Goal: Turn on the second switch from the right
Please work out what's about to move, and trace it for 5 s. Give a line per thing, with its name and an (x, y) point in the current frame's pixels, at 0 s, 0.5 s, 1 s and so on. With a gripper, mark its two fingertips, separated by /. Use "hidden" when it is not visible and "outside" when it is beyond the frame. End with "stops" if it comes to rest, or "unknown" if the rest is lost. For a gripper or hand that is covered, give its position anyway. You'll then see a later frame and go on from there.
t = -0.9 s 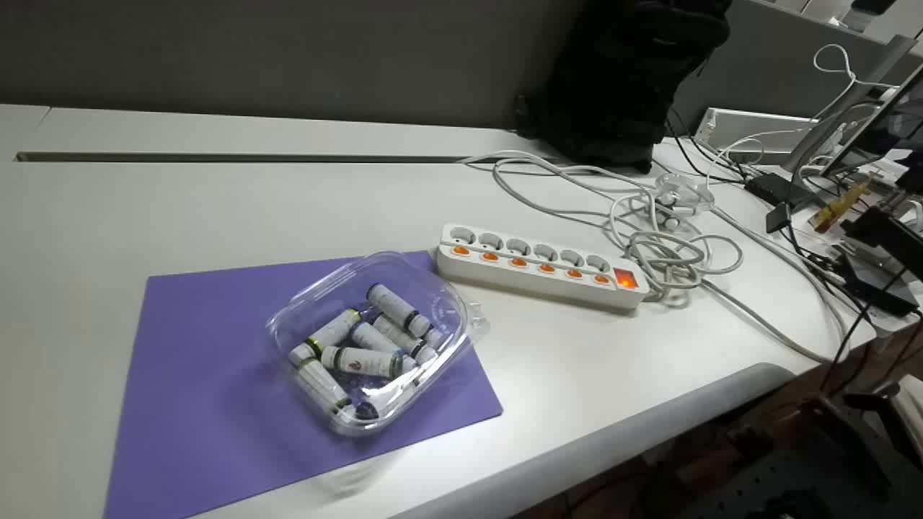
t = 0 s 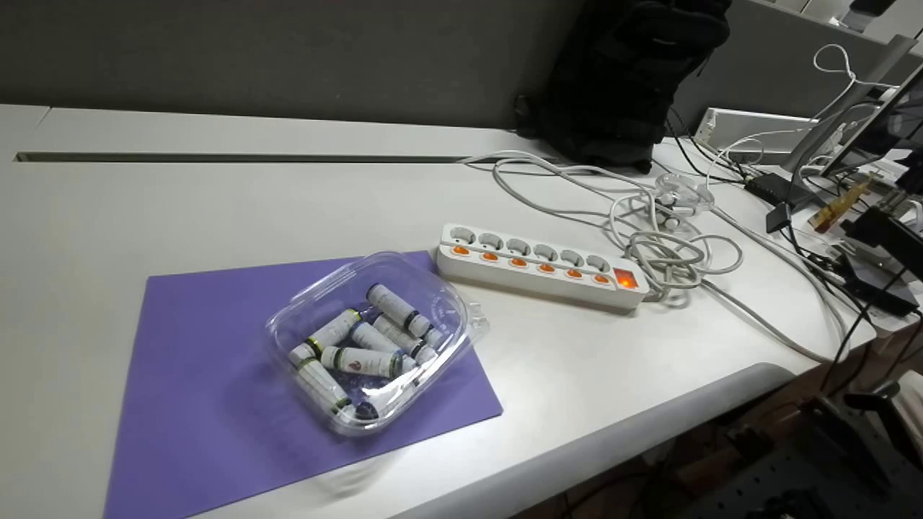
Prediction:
black robot gripper: outside outside outside (616, 248)/(687, 255) (613, 270)/(685, 277) (608, 286)/(682, 292) (587, 256)/(650, 265) (573, 240)/(609, 245) (575, 255)/(589, 257) (575, 262)/(581, 264) (574, 265)/(579, 267)

